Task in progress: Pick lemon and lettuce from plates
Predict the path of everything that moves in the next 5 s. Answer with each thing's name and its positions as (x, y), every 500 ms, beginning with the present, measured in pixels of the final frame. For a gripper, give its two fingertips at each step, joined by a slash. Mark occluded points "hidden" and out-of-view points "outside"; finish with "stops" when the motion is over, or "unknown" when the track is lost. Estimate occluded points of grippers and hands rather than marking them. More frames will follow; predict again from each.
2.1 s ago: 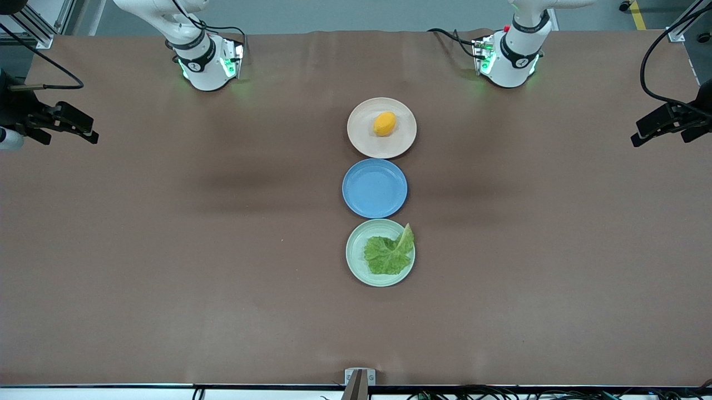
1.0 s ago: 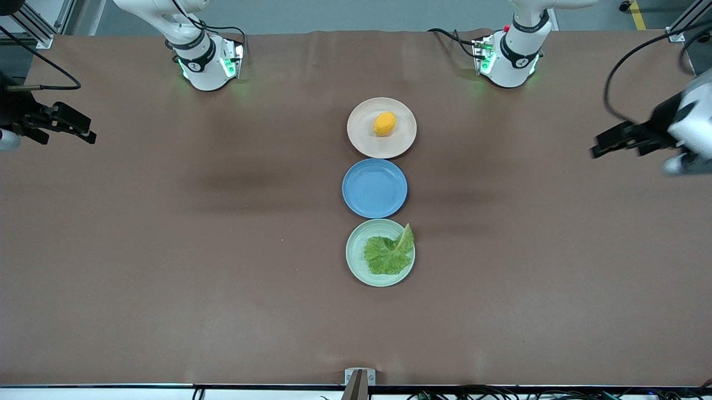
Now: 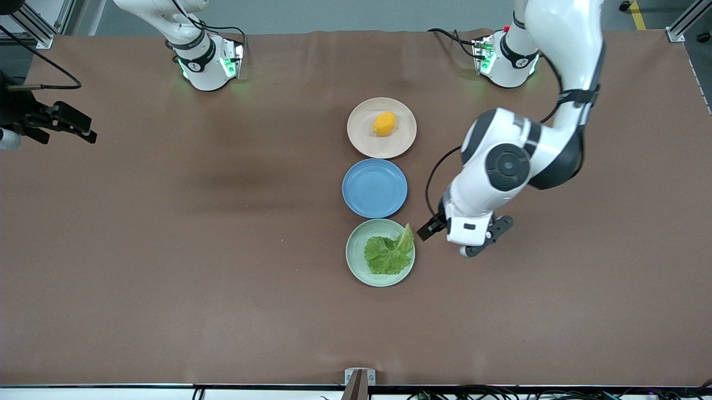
yellow lemon: (384, 123) (384, 123) (384, 123) (384, 123) (384, 123) (384, 123) (384, 123) (384, 123) (384, 123) (384, 125) (358, 140)
green lettuce leaf: (388, 253) (388, 253) (388, 253) (388, 253) (388, 254) (387, 256) (387, 255) (389, 254) (423, 246) (474, 232) (499, 221)
robot's left gripper: (424, 234)/(450, 213) (388, 251)/(403, 224) (381, 264)/(394, 239) (378, 262)/(391, 238) (378, 260)/(391, 236) (378, 257)/(387, 241) (379, 251)/(381, 247) (380, 247)/(381, 245) (405, 244)/(406, 242) (471, 223)/(472, 222) (499, 209)/(501, 208)
robot's right gripper: (50, 140)/(94, 139) (53, 150)/(96, 150) (85, 188)/(124, 189) (144, 181)/(180, 191) (241, 152)/(273, 167) (309, 117)/(339, 132) (349, 104)/(374, 119) (363, 117)/(384, 132) (375, 116)/(395, 132) (378, 122)/(394, 134) (375, 127)/(389, 137)

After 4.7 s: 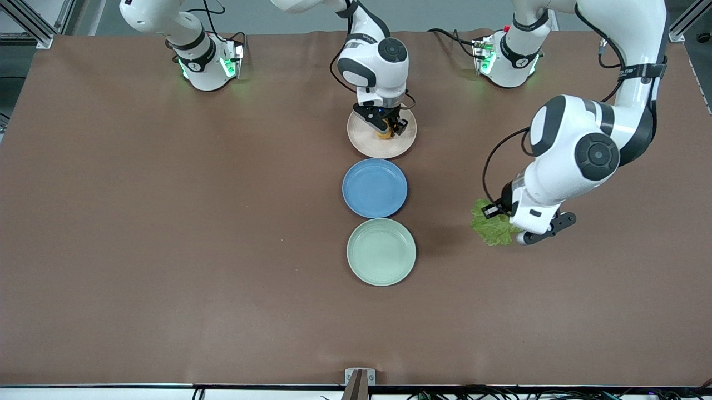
yellow lemon: (385, 127) (333, 153) (282, 180) (231, 206) (189, 211) (192, 209) (200, 211) stops
green lettuce leaf: (497, 223) (500, 219) (503, 214) (506, 210) stops
robot's left gripper: (489, 213)/(491, 212) (499, 209)/(501, 208) (502, 204)/(504, 204) (505, 203)/(516, 203) (502, 192)/(531, 191) (536, 170)/(569, 169) (575, 148)/(616, 149) (604, 146)/(647, 146) (608, 146)/(652, 145) stops
robot's right gripper: (379, 124)/(393, 134) (367, 132)/(383, 142) (306, 169)/(326, 176) (222, 207)/(242, 209) (181, 213)/(201, 212) (186, 211)/(205, 209) (192, 214)/(211, 211) (189, 217)/(212, 213) (176, 217)/(205, 212) (116, 211)/(149, 207) (63, 202)/(103, 201)

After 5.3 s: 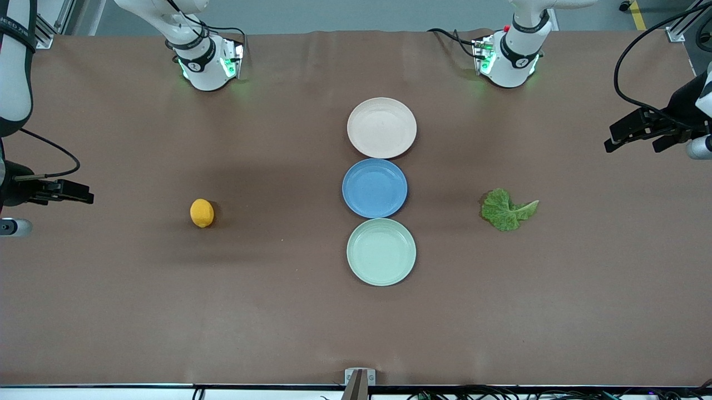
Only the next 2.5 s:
robot's right gripper: (49, 200)/(91, 199) (52, 189)/(94, 187) (47, 163)/(91, 160) (39, 147)/(83, 145) (40, 145)/(85, 142) (47, 141)/(92, 140)

